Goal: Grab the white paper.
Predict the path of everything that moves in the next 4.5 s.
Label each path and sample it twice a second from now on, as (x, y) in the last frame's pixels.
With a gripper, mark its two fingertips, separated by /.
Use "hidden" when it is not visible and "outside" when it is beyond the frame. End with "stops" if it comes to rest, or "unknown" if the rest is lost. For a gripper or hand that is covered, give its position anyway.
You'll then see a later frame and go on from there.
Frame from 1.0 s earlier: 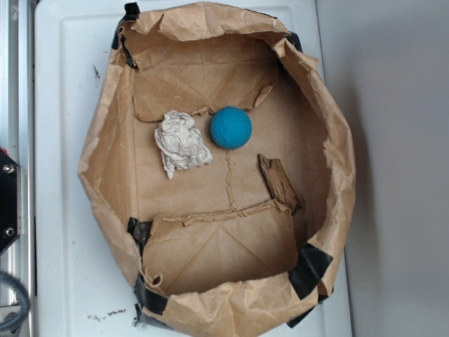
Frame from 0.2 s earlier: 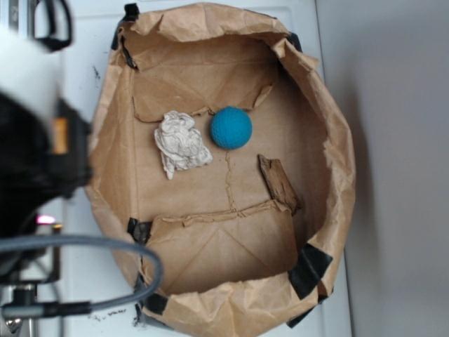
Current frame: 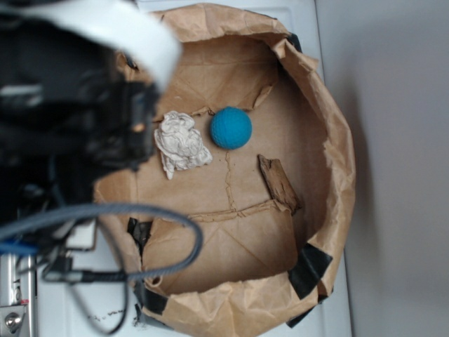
crumpled white paper: (181, 143) (181, 143) (181, 143) (181, 143) (139, 144) (143, 141) (180, 146) (182, 145) (182, 145) (192, 145)
black robot gripper: (112, 91)/(112, 168) (159, 77)/(156, 148) (214, 102)/(210, 161) (212, 75)/(208, 132) (184, 91)/(177, 146) (163, 82)/(155, 138) (144, 63)/(137, 126) (122, 72)/(112, 138) (149, 97)/(139, 159) (181, 111)/(173, 164)

